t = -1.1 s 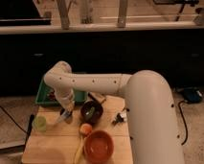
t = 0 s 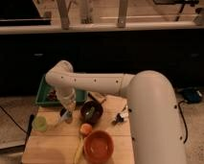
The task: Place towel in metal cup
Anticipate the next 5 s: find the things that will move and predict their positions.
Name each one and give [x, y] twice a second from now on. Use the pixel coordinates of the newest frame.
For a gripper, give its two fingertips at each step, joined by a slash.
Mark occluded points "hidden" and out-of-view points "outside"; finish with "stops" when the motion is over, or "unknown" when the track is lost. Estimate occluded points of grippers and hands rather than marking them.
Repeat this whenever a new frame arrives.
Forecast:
robot's right gripper: [71, 112]/[68, 111] [75, 115]/[62, 108] [77, 114]/[59, 105] stops

